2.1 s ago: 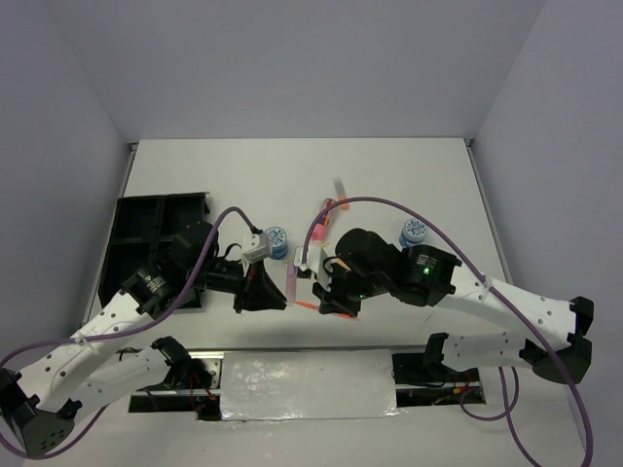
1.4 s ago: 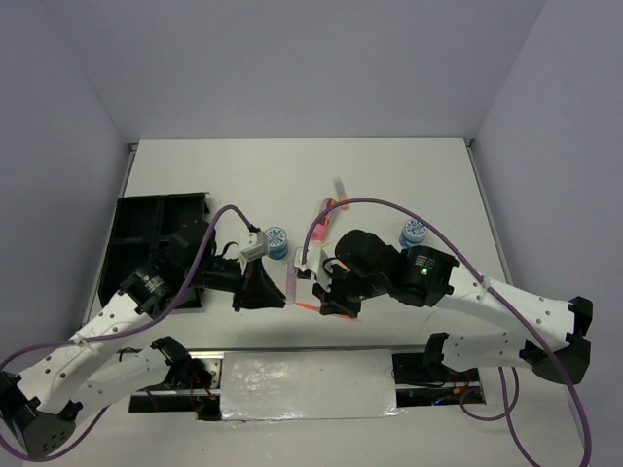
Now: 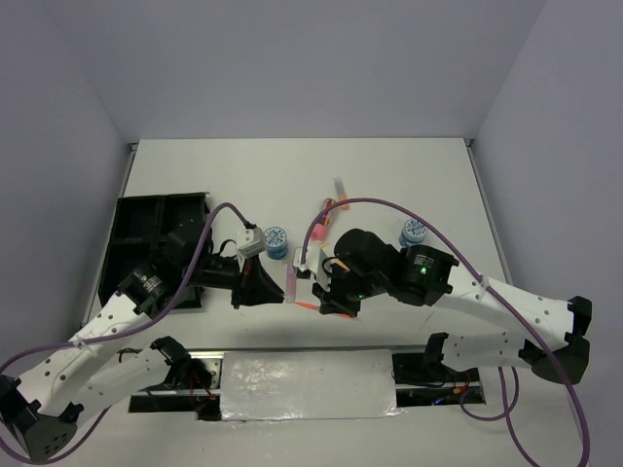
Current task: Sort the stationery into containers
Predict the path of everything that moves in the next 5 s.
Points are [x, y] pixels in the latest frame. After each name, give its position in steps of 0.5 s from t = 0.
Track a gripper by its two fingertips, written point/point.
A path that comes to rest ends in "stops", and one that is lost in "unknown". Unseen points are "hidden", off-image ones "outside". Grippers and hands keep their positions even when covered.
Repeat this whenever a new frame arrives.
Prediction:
thin orange pen: [326, 310] [326, 309] [324, 308] [319, 307] [318, 307] [316, 308] [312, 308] [287, 301] [258, 272] [199, 235] [176, 253]
robot's left gripper: [283, 296]/[284, 298] [285, 298]/[285, 300] [285, 298]/[286, 300] [286, 302]/[286, 304] [287, 302]/[287, 304] [286, 303]/[286, 304] [286, 303]/[286, 304] [264, 249]/[279, 277] [167, 233]/[202, 232] [131, 237]/[167, 229] [130, 238]/[166, 230]
robot's right gripper: [322, 308]/[322, 308] [321, 306]/[321, 306] [316, 305]/[316, 305] [311, 305]/[311, 305] [309, 306]/[309, 306] [307, 307]/[307, 307] [305, 307]/[305, 307] [283, 302]/[283, 302] [255, 267]/[255, 267] [197, 231]/[197, 231] [176, 248]/[176, 248]

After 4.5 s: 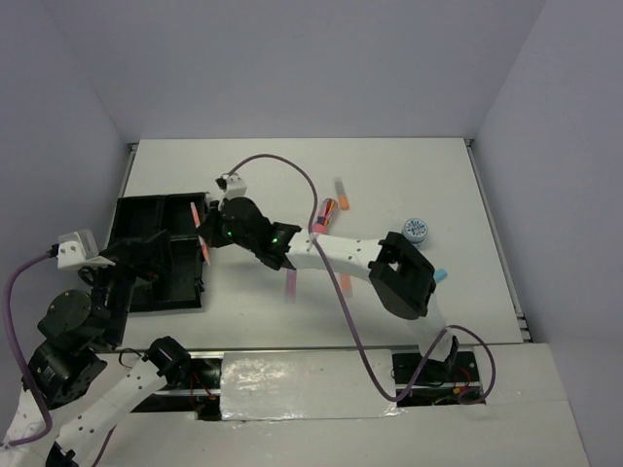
thin orange pen: [201, 233] [176, 252] [181, 268] [179, 276] [179, 276] [179, 276] [179, 276] [179, 276] hidden hidden [179, 276]
purple highlighter: [291, 282] [291, 282] [291, 282] [291, 282] [291, 282] [291, 282] [291, 282] [291, 282] [291, 282] [296, 294] [298, 299]
robot's left gripper: [132, 237]/[168, 229] [129, 238]/[166, 230] [135, 238]/[171, 232] [131, 239]/[167, 232] [198, 222]/[233, 227] [297, 238]/[319, 259] [299, 242]/[313, 262] [298, 240]/[310, 256] [301, 247]/[311, 260] [307, 253]/[308, 255] [310, 250]/[311, 252]
robot's right gripper: [199, 230]/[199, 230] [175, 247]/[175, 247] [173, 259]/[180, 256] [173, 266]/[191, 257] [282, 220]/[310, 216] [384, 227]/[418, 227] [371, 246]/[403, 242] [376, 245]/[408, 241] [377, 244]/[409, 241] [378, 244]/[410, 241] [372, 241]/[405, 240]

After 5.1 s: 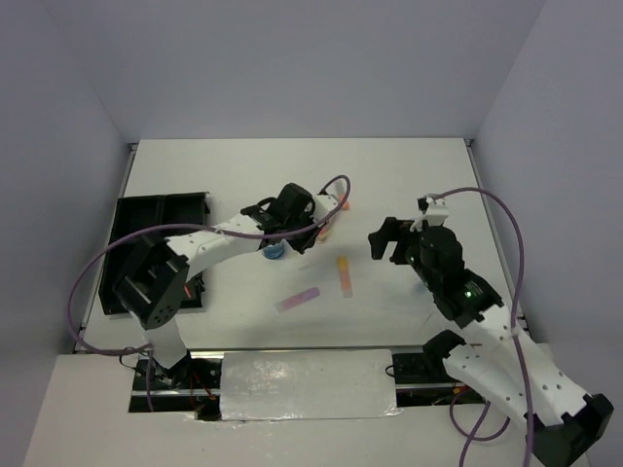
thin yellow pen: [313, 244] [281, 236] [266, 285] [272, 288] [272, 288] [280, 283] [297, 272] [305, 266] stops
clear pen cap: hidden [376, 241] [376, 241] [376, 241] [372, 237] [355, 218] [342, 213] [324, 218] [314, 223] [314, 221] [316, 215]
robot's left gripper: [311, 243]/[312, 244] [281, 234]/[283, 235] [268, 283]/[269, 285] [273, 287]/[274, 289] [272, 287]/[274, 288] [283, 279]/[284, 281] [299, 269]/[300, 271] [304, 266]/[305, 267] stops
robot's right gripper: [371, 235]/[402, 236] [370, 218]/[389, 218] [370, 237]/[384, 235] [369, 242]/[379, 240] [374, 242]/[374, 242] [351, 211]/[351, 211] [341, 216]/[341, 216] [323, 219]/[323, 219] [314, 225]/[314, 225] [317, 219]/[317, 219] [317, 216]/[317, 216]

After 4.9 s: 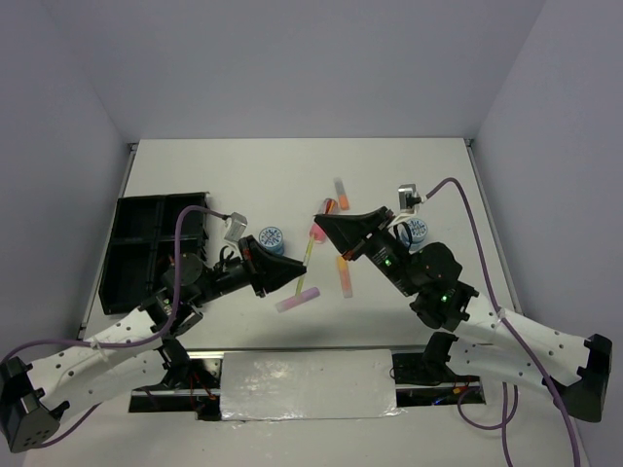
clear pen cap: [317, 214] [313, 219] [311, 223] [311, 225] [307, 228] [302, 233] [296, 237] [299, 241] [303, 240] [301, 238] [298, 237]
robot's left gripper: [304, 266]/[305, 267] [302, 264]/[303, 265] [302, 264]/[302, 266] [300, 263]/[301, 265] [300, 262]/[301, 264] [296, 265]/[297, 266] [294, 267]/[295, 268] [293, 269]/[294, 271] [292, 267]/[293, 269] [293, 264]/[294, 265] [293, 262]/[294, 264]
robot's right gripper: [318, 215]/[318, 215] [314, 220]/[314, 220] [312, 223]/[312, 223] [312, 225]/[312, 225] [306, 229]/[306, 229] [301, 236]/[301, 236] [296, 240]/[296, 240] stops

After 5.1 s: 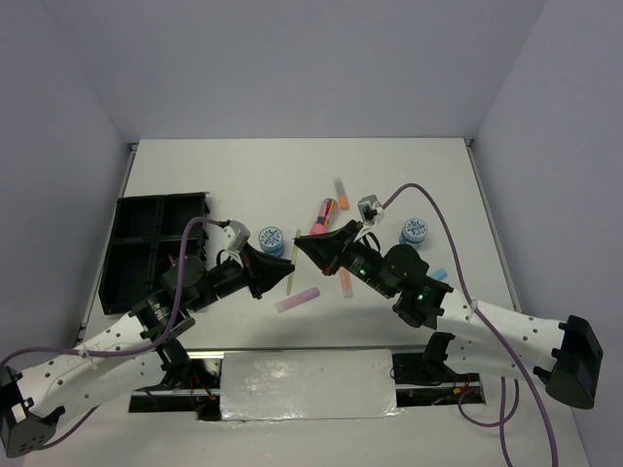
thin yellow pen: [293, 264] [290, 267] [287, 269] [286, 272] [285, 272] [283, 275] [270, 296] [236, 332] [216, 341] stops
clear pen cap: [298, 236] [292, 241] [286, 245] [285, 246] [284, 248] [285, 248] hidden [244, 354] [224, 363] stops
robot's left gripper: [292, 262]/[293, 263] [289, 263]/[291, 265] [285, 268]/[286, 269] [284, 269]/[285, 271] [282, 268]/[284, 270] [287, 268]/[288, 270] [279, 245]/[279, 245] [238, 231]/[259, 234] [198, 303]/[228, 285] [196, 333]/[222, 312] [212, 331]/[218, 326]
robot's right gripper: [296, 241]/[296, 241] [292, 244]/[292, 244] [285, 249]/[285, 249] [285, 252]/[285, 252] [284, 252]/[284, 252] [286, 251]/[287, 250] [284, 285]/[290, 277] [310, 271]/[320, 267] [313, 275]/[326, 270] [319, 280]/[332, 274] [320, 279]/[332, 274]

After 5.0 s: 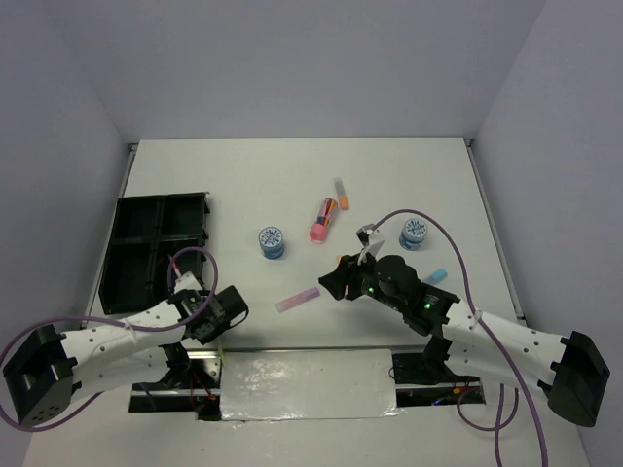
thin yellow pen: [219, 342] [236, 320] hidden hidden hidden hidden hidden hidden [186, 277] stops
clear pen cap: [224, 364] [241, 340] hidden hidden hidden hidden hidden hidden [194, 296] stops
robot's left gripper: [210, 332]/[219, 326] [227, 318]/[230, 316] [187, 246]/[190, 244] [162, 233]/[165, 231] [164, 250]/[166, 249] [163, 259]/[171, 253] [158, 237]/[187, 216] [229, 223]/[261, 220] [264, 233]/[294, 238] [257, 231]/[288, 236] [260, 235]/[283, 239]
robot's right gripper: [319, 279]/[332, 274] [322, 278]/[335, 272] [325, 276]/[338, 270] [325, 277]/[337, 271] [324, 278]/[336, 272] [322, 280]/[334, 274] [324, 278]/[336, 271] [332, 266]/[357, 255] [347, 273]/[371, 261] [344, 278]/[368, 265] [343, 280]/[367, 267]

